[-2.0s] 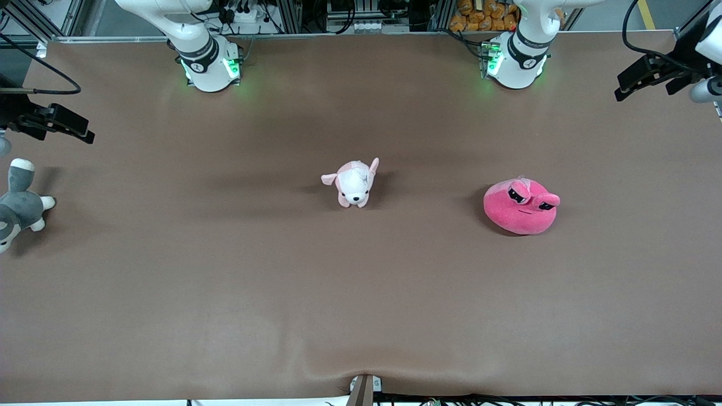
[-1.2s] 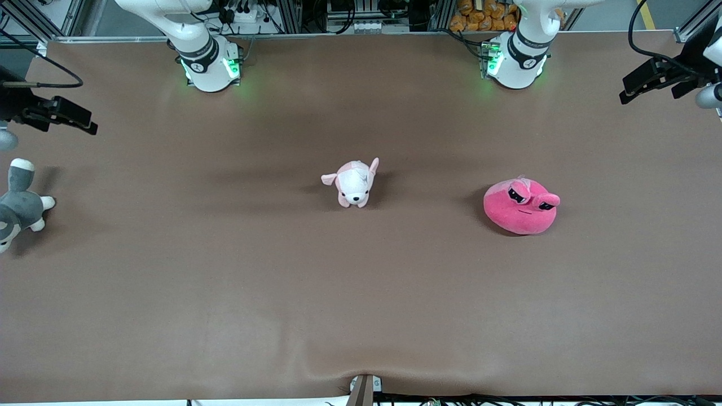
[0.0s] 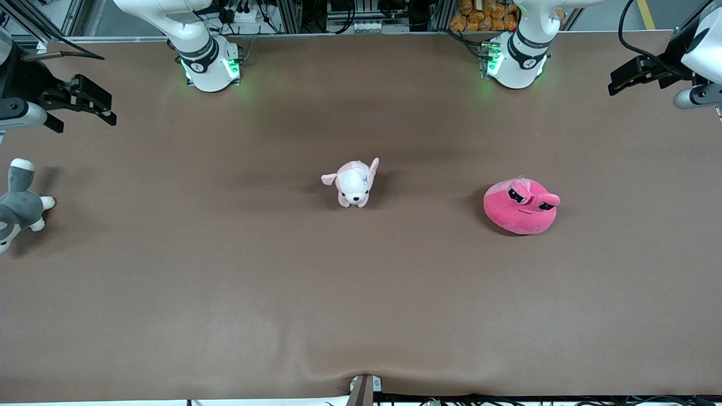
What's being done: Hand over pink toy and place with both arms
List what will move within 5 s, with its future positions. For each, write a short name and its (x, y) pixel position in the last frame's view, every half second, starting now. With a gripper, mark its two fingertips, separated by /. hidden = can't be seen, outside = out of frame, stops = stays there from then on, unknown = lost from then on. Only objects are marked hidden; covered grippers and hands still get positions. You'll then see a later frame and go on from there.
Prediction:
robot's left gripper: (613, 93)/(660, 85) (600, 106)/(644, 98) (596, 114)/(638, 106) (590, 125)/(628, 116) (577, 142)/(609, 131) (575, 164)/(596, 142) (558, 190)/(564, 160) (549, 209)/(550, 178) (542, 215)/(542, 184) (538, 218)/(537, 192) (535, 212)/(534, 205)
robot's right gripper: (64, 128)/(113, 121) (56, 132)/(105, 126) (60, 134)/(107, 129) (64, 137)/(111, 132) (66, 135)/(112, 130) (57, 138)/(103, 134) stops

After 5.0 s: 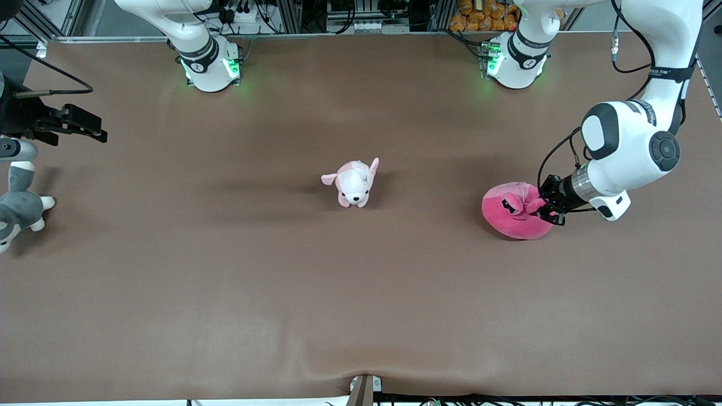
pink plush toy: (518, 211) (503, 200) (488, 190) (432, 182) (375, 173) (337, 169) (332, 172) (331, 173) (332, 174) (275, 192) (205, 205)
robot's left gripper: (535, 212)/(534, 206) (540, 208)/(539, 203) (516, 181)/(515, 177) (434, 153)/(434, 148) (375, 157)/(374, 153) (340, 153)/(339, 148) (338, 157)/(337, 152) (338, 157)/(338, 153) (339, 159)/(339, 153) (355, 183)/(354, 152) (409, 192)/(423, 157)
robot's right gripper: (59, 141)/(104, 138) (61, 141)/(106, 138) (61, 141)/(106, 138) (101, 142)/(145, 133) (168, 132)/(209, 114) (276, 119)/(310, 88) (283, 149)/(316, 122) (293, 146)/(317, 126) (303, 142)/(307, 139) (257, 164)/(261, 161) (164, 192)/(166, 188)

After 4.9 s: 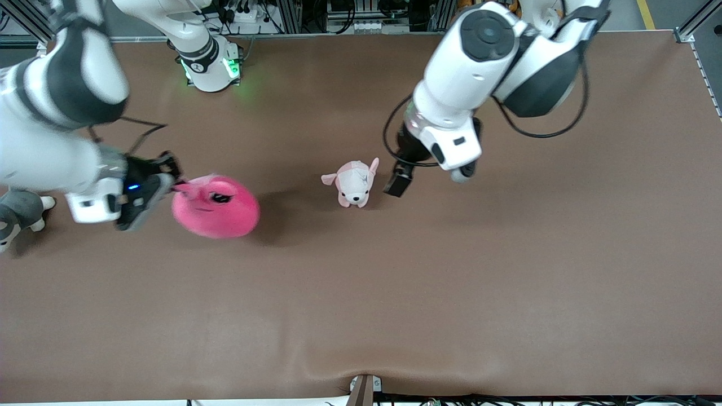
pink plush toy: (215, 206) (178, 201) (178, 195) (174, 199) stops
robot's left gripper: (391, 190)/(401, 155) (469, 182)/(498, 154) (543, 156)/(585, 136) (605, 128)/(649, 119) (609, 106)/(658, 99) (614, 109)/(664, 104) (620, 113)/(669, 108) (620, 122)/(668, 117) (618, 121)/(667, 117) (616, 121)/(664, 117) (627, 120)/(677, 116)
robot's right gripper: (184, 187)/(187, 183) (142, 189)/(144, 185) (143, 184)/(144, 181) (123, 208)/(129, 183) (95, 206)/(116, 175) (56, 185)/(93, 163) (43, 160)/(87, 151) (47, 127)/(90, 132) (37, 127)/(81, 133) stops

